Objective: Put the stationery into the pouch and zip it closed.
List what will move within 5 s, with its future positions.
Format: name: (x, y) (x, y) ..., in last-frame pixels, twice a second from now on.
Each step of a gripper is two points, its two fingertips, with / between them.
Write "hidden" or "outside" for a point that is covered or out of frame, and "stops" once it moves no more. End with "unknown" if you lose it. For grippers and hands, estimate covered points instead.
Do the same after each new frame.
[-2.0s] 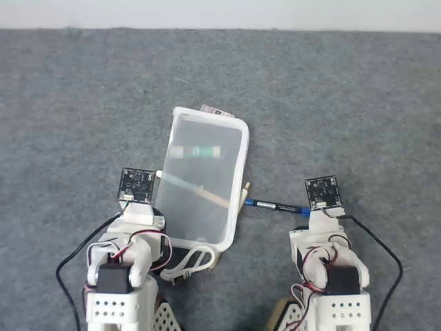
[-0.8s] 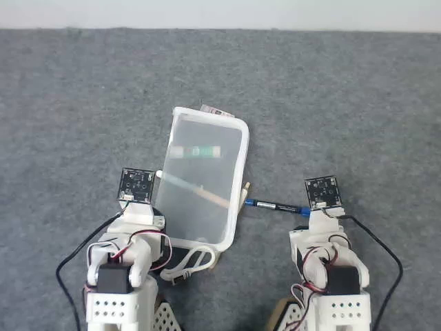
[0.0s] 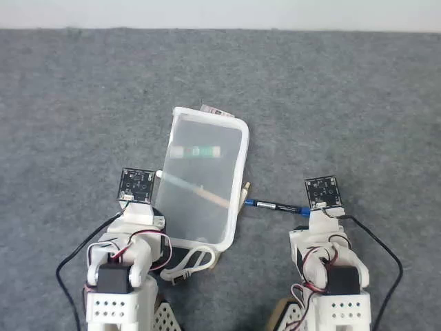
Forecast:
left gripper: (145, 205)/(149, 206) (145, 205)/(149, 206) (145, 205)/(149, 206) (145, 205)/(149, 206) (145, 205)/(149, 206) (145, 205)/(149, 206) (145, 205)/(149, 206) (141, 202)/(146, 203) (133, 194)/(137, 194) (124, 185)/(129, 185) (119, 180)/(124, 179)
right gripper: (307, 225)/(312, 224) (307, 225)/(312, 224) (307, 225)/(312, 224) (307, 225)/(312, 224) (307, 225)/(312, 224) (307, 225)/(312, 224) (307, 225)/(312, 224) (306, 221)/(311, 220) (304, 211)/(309, 211) (301, 202)/(307, 201) (278, 204)/(283, 203)

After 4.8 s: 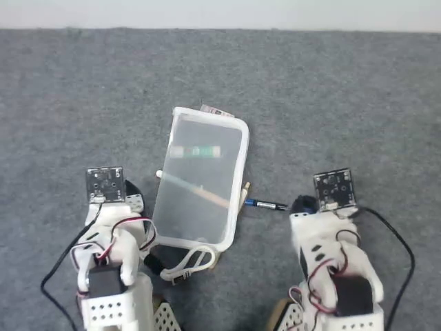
translucent white zipper pouch: (201, 179) (201, 179) (201, 179) (201, 179) (201, 180) (203, 186) (212, 197) (212, 197) (210, 196) (208, 186) (204, 162)
blue and black marker: (287, 208) (287, 208) (287, 208) (287, 208) (287, 208) (287, 208) (287, 208) (287, 208) (287, 208) (286, 204) (285, 190)
green and white glue stick: (195, 152) (195, 152) (195, 152) (195, 152) (195, 152) (195, 152) (195, 152) (195, 152) (195, 152) (195, 148) (192, 138)
pastel blue and pink pen: (198, 190) (198, 190) (198, 190) (198, 190) (198, 190) (198, 190) (198, 190) (198, 190) (198, 190) (198, 188) (200, 181)
left gripper: (119, 180)/(124, 179) (119, 180)/(124, 179) (119, 180)/(124, 179) (119, 180)/(124, 179) (116, 180)/(121, 179) (103, 179)/(107, 178) stops
right gripper: (300, 196)/(305, 195) (245, 217)/(249, 214) (227, 238)/(232, 232) (213, 254)/(220, 246) (213, 254)/(220, 247) (215, 259)/(220, 253) (214, 266)/(218, 261) (222, 254)/(227, 248) (233, 232)/(238, 227) (237, 210)/(243, 207) (239, 181)/(245, 179)

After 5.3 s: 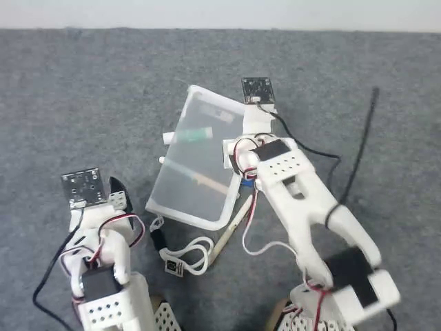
translucent white zipper pouch: (202, 159) (202, 159) (202, 159) (202, 159) (202, 158) (202, 157) (205, 157) (211, 156) (221, 151) stops
left gripper: (99, 179)/(111, 176) (85, 183)/(123, 170) stops
right gripper: (238, 177)/(244, 174) (205, 212)/(214, 206) (197, 248)/(212, 234) (195, 265)/(213, 244) (200, 259)/(213, 244) (205, 252)/(212, 245) (221, 239)/(225, 234) (244, 221)/(248, 216) (278, 208)/(283, 204) (272, 212)/(280, 203) (256, 219)/(269, 205)

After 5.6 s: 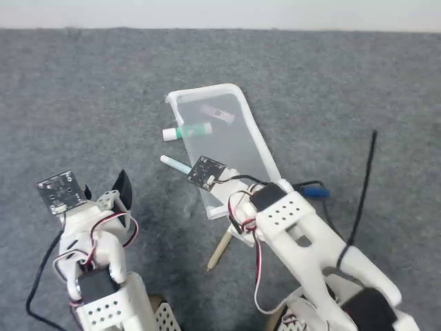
translucent white zipper pouch: (223, 150) (224, 146) (224, 143) (225, 140) (225, 131) (220, 126) (220, 126) (220, 126) (218, 128) (215, 130) (214, 133)
left gripper: (85, 183)/(123, 170) (85, 183)/(123, 170) (85, 183)/(123, 170) (85, 183)/(124, 169) (87, 180)/(131, 165) (96, 165)/(148, 156) (121, 165)/(173, 162) (145, 165)/(198, 168) (153, 163)/(201, 170) (155, 160)/(196, 169) (157, 160)/(181, 165)
right gripper: (236, 228)/(256, 208) (239, 225)/(253, 211) (243, 222)/(250, 214) (240, 215)/(245, 209) (226, 191)/(231, 186) (213, 175)/(218, 169) (213, 174)/(218, 169) (213, 173)/(218, 168) (207, 179)/(213, 174) (204, 186)/(210, 181) (209, 192)/(214, 186)

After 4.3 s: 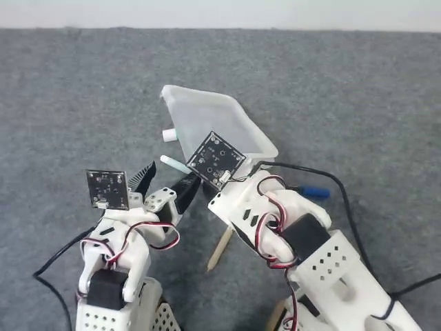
translucent white zipper pouch: (216, 130) (214, 130) (215, 136) (198, 133) (184, 132) (185, 132) (193, 132) (197, 133) (197, 134) (186, 134) (168, 134)
left gripper: (154, 161)/(199, 170) (156, 160)/(191, 168) (158, 160)/(167, 161) (142, 159)/(148, 160) (130, 160)/(135, 160) (128, 160)/(141, 160) (133, 161)/(160, 161) (139, 161)/(168, 162) (147, 162)/(169, 165) (140, 163)/(157, 165) (123, 163)/(135, 163)
right gripper: (203, 184)/(209, 179) (206, 189)/(212, 183) (212, 196)/(218, 190) (227, 178)/(233, 173) (240, 163)/(246, 158) (245, 158)/(252, 153) (247, 159)/(254, 154) (247, 159)/(254, 154) (247, 159)/(254, 154) (247, 167)/(255, 160) (246, 179)/(257, 169)

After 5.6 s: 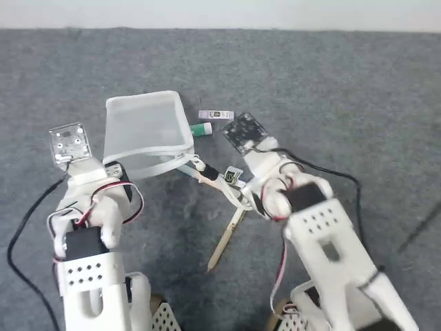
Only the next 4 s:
translucent white zipper pouch: (147, 134) (131, 136) (126, 136) (126, 136) (126, 136) (140, 132) (163, 128) (160, 111) (155, 113)
blue and black marker: (285, 188) (285, 188) (285, 188) (280, 196) (277, 197) (275, 192) (283, 184) (281, 177) (271, 166)
left gripper: (103, 163)/(108, 161) (90, 166)/(96, 164) (85, 168)/(90, 165) (85, 167)/(91, 164) (85, 167)/(91, 164) (101, 149)/(107, 147) (115, 124)/(122, 123) (112, 105)/(119, 104) (105, 105)/(112, 102)
right gripper: (245, 194)/(259, 181) (245, 198)/(262, 180) (252, 197)/(268, 178) (262, 187)/(268, 180) (261, 187)/(267, 181) (262, 178)/(269, 173) (269, 166)/(276, 162) (268, 158)/(276, 155) (264, 138)/(273, 137)

